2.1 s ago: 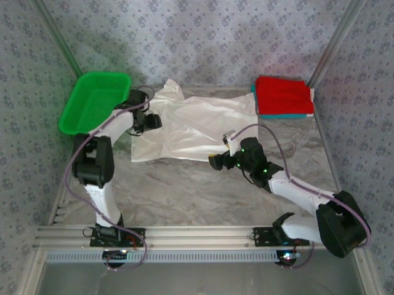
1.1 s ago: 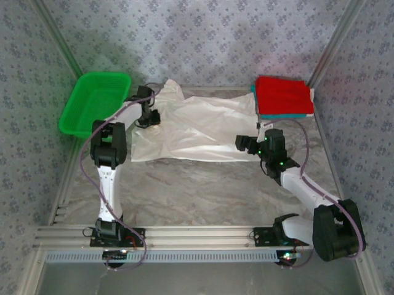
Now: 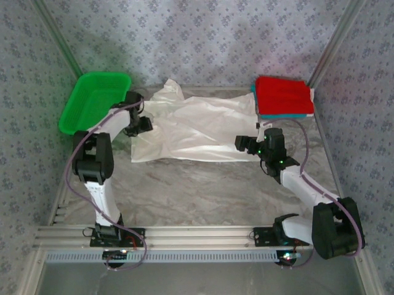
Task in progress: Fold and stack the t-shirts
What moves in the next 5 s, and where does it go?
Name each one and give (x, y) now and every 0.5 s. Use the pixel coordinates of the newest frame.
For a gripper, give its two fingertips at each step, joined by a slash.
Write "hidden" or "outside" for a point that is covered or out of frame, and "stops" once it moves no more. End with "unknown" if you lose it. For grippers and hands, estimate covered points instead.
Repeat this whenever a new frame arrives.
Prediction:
robot's left gripper: (137, 133)/(148, 129) (137, 130)/(144, 127) (135, 134)/(144, 130) (135, 135)/(144, 131) (138, 134)/(139, 133) (135, 126)/(135, 126) (129, 145)/(129, 145) (131, 184)/(131, 184) (141, 188)/(141, 188) (139, 186)/(139, 186) (138, 184)/(138, 184)
robot's right gripper: (239, 137)/(257, 138) (238, 137)/(256, 138) (239, 137)/(257, 138) (239, 137)/(257, 138) (239, 137)/(257, 138) (240, 137)/(258, 138) (259, 143)/(272, 151) (256, 158)/(265, 165) (257, 159)/(263, 165) (251, 153)/(256, 159) (255, 156)/(257, 158)

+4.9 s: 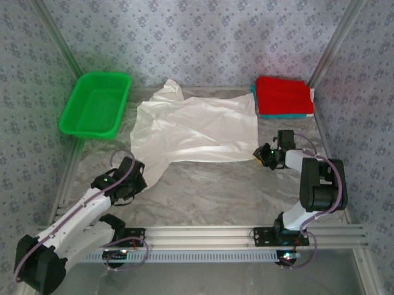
white t-shirt: (188, 132) (190, 132) (194, 139) (196, 138) (196, 136) (196, 132) stops
robot's left gripper: (139, 184)/(139, 184) (137, 180)/(137, 180) (140, 180)/(140, 180) (133, 165)/(133, 165) (143, 130)/(143, 130) (149, 115)/(149, 115) (150, 107)/(150, 107) (151, 102)/(151, 102) (152, 93)/(157, 95) (151, 74)/(159, 76) (135, 137)/(144, 135)
robot's right gripper: (254, 155)/(257, 158) (261, 156)/(261, 156) (263, 173)/(263, 173) (265, 167)/(266, 168) (266, 158)/(266, 158) (265, 150)/(265, 150) (264, 143)/(264, 143) (262, 138)/(262, 138) (260, 130)/(264, 136) (250, 115)/(257, 121) (238, 137)/(238, 137)

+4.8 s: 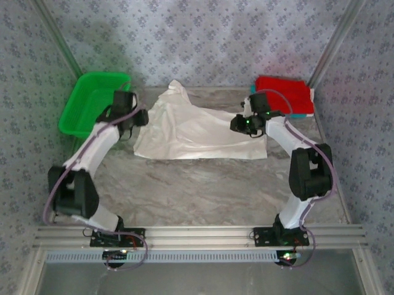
white t-shirt: (195, 130) (195, 130) (196, 133) (196, 144) stops
robot's left gripper: (135, 117)/(145, 116) (142, 143)/(150, 141) (143, 158)/(150, 154) (138, 157)/(145, 153) (139, 166)/(146, 162) (138, 165)/(145, 161) stops
robot's right gripper: (232, 127)/(236, 128) (242, 147)/(242, 148) (243, 154)/(244, 154) (238, 151)/(239, 151) (211, 162)/(212, 162) (212, 153)/(212, 153) (206, 153)/(206, 153) (217, 145)/(217, 145) (233, 138)/(233, 138) (255, 155)/(259, 158) (260, 164)/(268, 171)

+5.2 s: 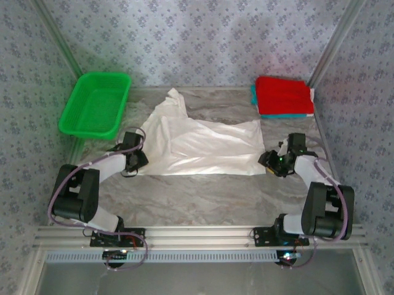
white t-shirt: (195, 144) (195, 144) (196, 146) (196, 148) (195, 150) (196, 157) stops
robot's left gripper: (135, 164)/(142, 161) (135, 164)/(142, 160) (135, 164)/(142, 160) (135, 164)/(143, 160) (134, 172)/(142, 166) (136, 133)/(147, 128) (151, 120)/(161, 118) (130, 149)/(140, 144) (130, 148)/(139, 143) (130, 146)/(140, 141) (158, 97)/(170, 95)
robot's right gripper: (260, 162)/(267, 168) (261, 166)/(262, 167) (267, 176)/(268, 177) (255, 156)/(256, 156) (249, 166)/(249, 167) (247, 148)/(251, 150) (196, 124)/(203, 125) (168, 141)/(173, 142) (168, 134)/(169, 134) (179, 137)/(184, 137) (207, 120)/(211, 120)

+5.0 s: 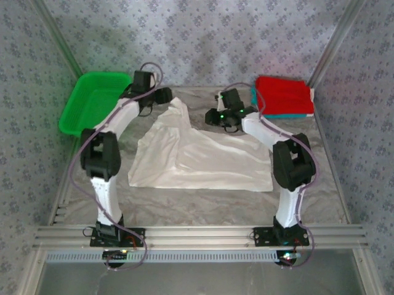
robot's left gripper: (157, 98)/(169, 95) (171, 105)/(180, 104) (177, 98)/(177, 98) (165, 93)/(176, 91) (165, 109)/(171, 107) (168, 110)/(168, 110) (167, 94)/(169, 93) (164, 97)/(172, 95) (148, 127)/(154, 125) (148, 140)/(154, 137) (148, 145)/(154, 142)
robot's right gripper: (206, 120)/(211, 121) (222, 126)/(227, 128) (223, 124)/(227, 125) (224, 123)/(229, 125) (225, 125)/(230, 127) (225, 126)/(230, 128) (225, 126)/(230, 128) (223, 126)/(228, 128) (186, 120)/(187, 120) (179, 115)/(179, 115) (192, 108)/(192, 109)

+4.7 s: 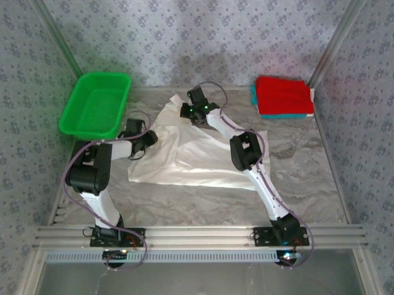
robot's left gripper: (149, 142)/(154, 139) (148, 149)/(153, 145) (145, 152)/(153, 148) (155, 97)/(168, 95) (161, 102)/(174, 100) (171, 102)/(171, 102) (170, 82)/(170, 82) (170, 78)/(170, 78) (162, 88)/(162, 88) (159, 82)/(159, 82) (160, 98)/(160, 98)
robot's right gripper: (183, 112)/(183, 112) (201, 105)/(202, 105) (196, 103)/(198, 104) (204, 107)/(210, 109) (240, 120)/(247, 123) (251, 124)/(259, 128) (258, 121)/(267, 128) (258, 127)/(262, 130) (259, 123)/(259, 123) (259, 111)/(259, 112) (258, 110)/(259, 111)

